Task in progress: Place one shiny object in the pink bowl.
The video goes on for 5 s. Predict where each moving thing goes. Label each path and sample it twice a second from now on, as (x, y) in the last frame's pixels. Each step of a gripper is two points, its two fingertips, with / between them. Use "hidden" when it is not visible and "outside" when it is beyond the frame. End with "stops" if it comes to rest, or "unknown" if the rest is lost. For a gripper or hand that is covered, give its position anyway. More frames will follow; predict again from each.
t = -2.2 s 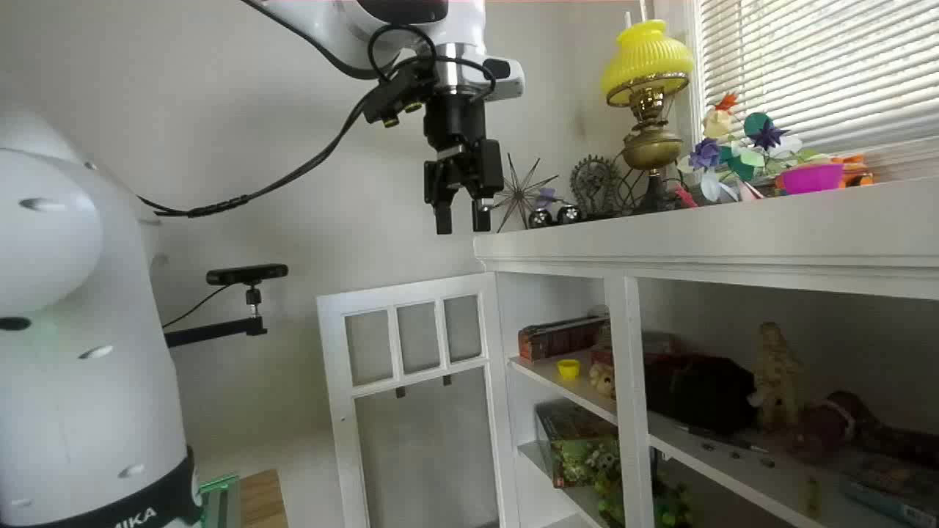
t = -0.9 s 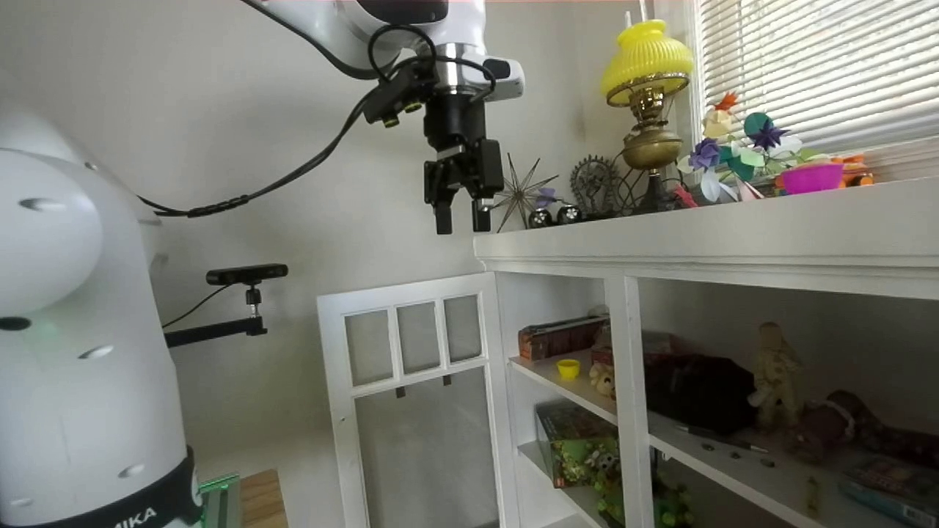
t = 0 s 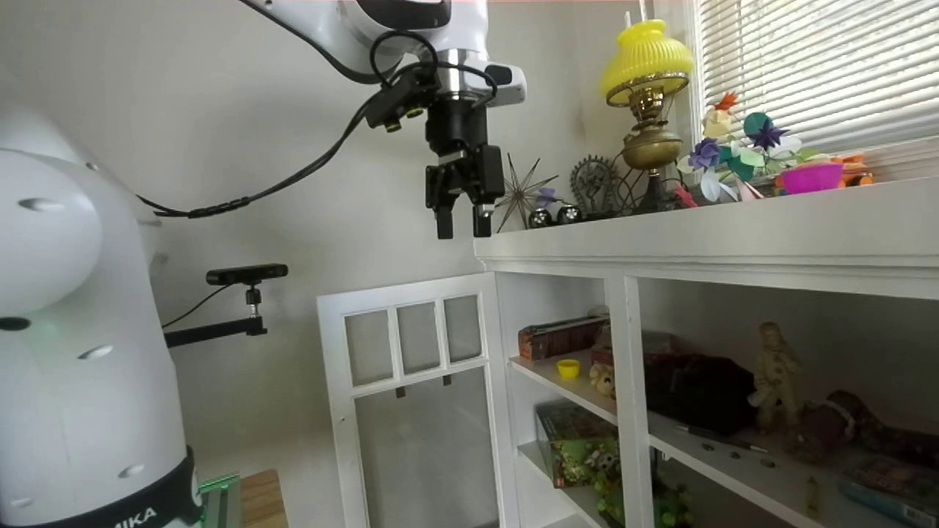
gripper: (484, 237)/(450, 239) (505, 292)/(475, 287) (542, 341)/(516, 330) (591, 378)/(565, 362) (645, 398)/(607, 383) (652, 403)/(611, 388) (648, 411)/(609, 393) (671, 422)/(632, 398) (708, 434)/(662, 412) (716, 456)/(671, 431) (747, 456)/(698, 431)

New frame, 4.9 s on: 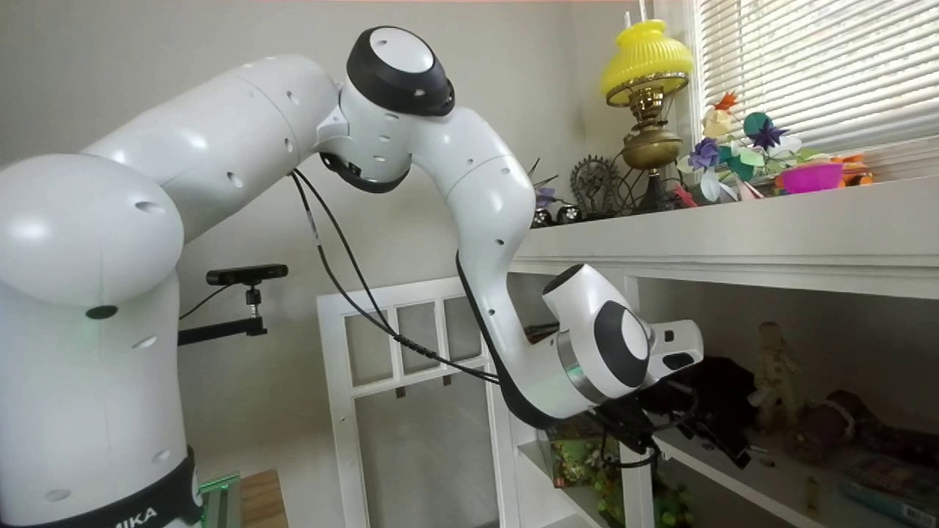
gripper: (737, 459)/(689, 433) (777, 463)/(727, 434) (788, 468)/(737, 438) (780, 467)/(737, 442) (781, 469)/(748, 449) (785, 466)/(755, 449) (778, 461)/(758, 450) (772, 458)/(759, 451) (772, 458)/(760, 451) (778, 459)/(766, 453) (772, 445)/(760, 439)

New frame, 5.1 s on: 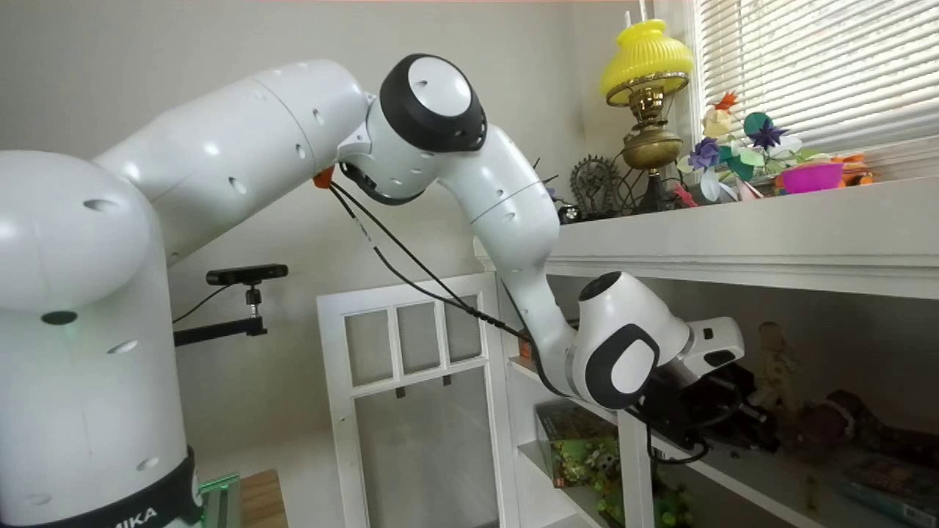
small silver coin: hidden hidden hidden hidden (641, 374) (639, 342) (635, 287) (597, 268) (594, 241) (618, 205) (642, 170)
gripper: (770, 444)/(758, 438) (748, 440)/(735, 435) (709, 448)/(697, 444) (669, 426)/(658, 423) (649, 392)/(636, 390) (659, 341)/(645, 342) (645, 289)/(631, 290) (603, 268)/(591, 270) (604, 240)/(592, 241) (607, 205)/(595, 207) (639, 163)/(627, 166)

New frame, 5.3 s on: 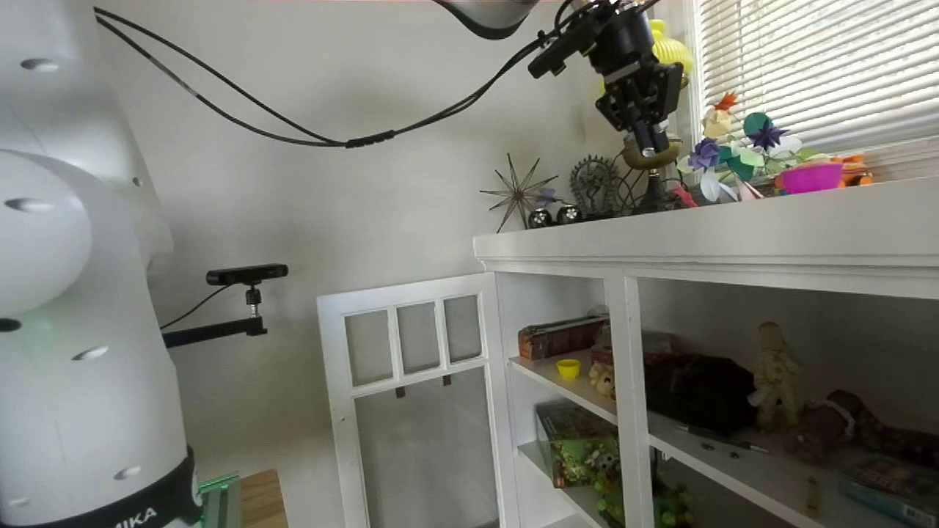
small silver coin: (654, 151) (715, 137) (763, 132) (799, 132) (825, 136) (832, 138) (827, 138) hidden hidden hidden hidden
gripper: (663, 150)/(651, 153) (726, 136)/(714, 139) (774, 129)/(761, 132) (812, 128)/(798, 131) (840, 133)/(825, 136) (848, 135)/(833, 138) (842, 135)/(827, 138) (833, 139)/(815, 142) (847, 126)/(799, 139) (809, 122)/(754, 140) (745, 104)/(692, 127)

